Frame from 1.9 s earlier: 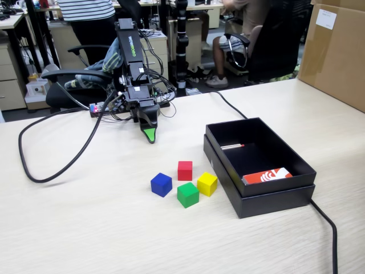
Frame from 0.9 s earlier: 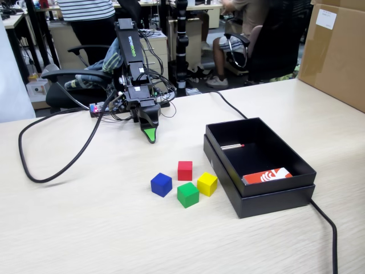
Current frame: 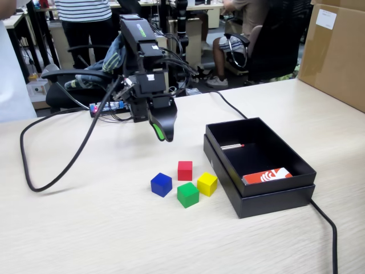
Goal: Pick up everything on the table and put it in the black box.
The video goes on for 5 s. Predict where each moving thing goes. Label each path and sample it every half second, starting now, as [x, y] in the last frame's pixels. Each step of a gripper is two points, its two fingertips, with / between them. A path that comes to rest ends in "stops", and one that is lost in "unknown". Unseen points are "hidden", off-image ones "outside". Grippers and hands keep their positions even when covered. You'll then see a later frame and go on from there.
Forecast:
red cube: [185, 171] [185, 171] [202, 153] [224, 132] [239, 126] [246, 145] [248, 152] stops
blue cube: [161, 184] [161, 184] [161, 184] [161, 184] [161, 184] [161, 184] [161, 184] [161, 184] [176, 177] [201, 164] [225, 150]
black robot gripper: [162, 140]/[170, 142] [177, 159]/[186, 167] [197, 148]/[208, 156] [219, 129]/[232, 136] [228, 116]/[243, 120] [219, 112]/[236, 112] [180, 131]/[196, 136] [159, 166]/[170, 178] [174, 172]/[185, 186] [198, 160]/[210, 172] [222, 147]/[235, 159]

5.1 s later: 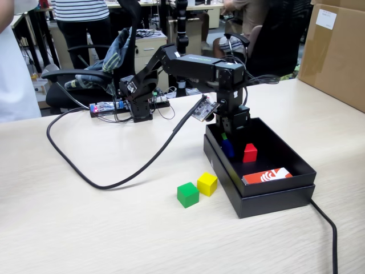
blue cube: [230, 148] [231, 152] [233, 155] stops
green cube: [188, 195] [188, 195] [188, 195] [188, 195] [185, 190] [222, 115] [248, 134] [251, 141] stops
black robot gripper: [226, 145]/[240, 156] [210, 131]/[224, 134] [195, 130]/[208, 128] [185, 175]/[198, 186] [181, 188]/[190, 198] [217, 115]/[232, 120] [243, 131]/[260, 134] [240, 139]/[257, 144] [215, 155]/[232, 163] [195, 169]/[211, 179] [199, 178]/[210, 188]

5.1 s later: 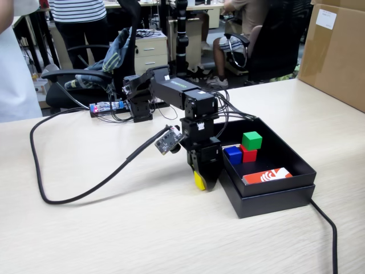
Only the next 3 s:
yellow cube: [204, 179] [218, 108] [224, 123] [230, 137] [232, 143] stops
black robot gripper: [200, 180]/[210, 190] [212, 111]/[227, 117] [215, 106]/[231, 106] [217, 100]/[235, 95] [190, 107]/[203, 99] [160, 122]/[166, 115] [155, 136]/[158, 133]

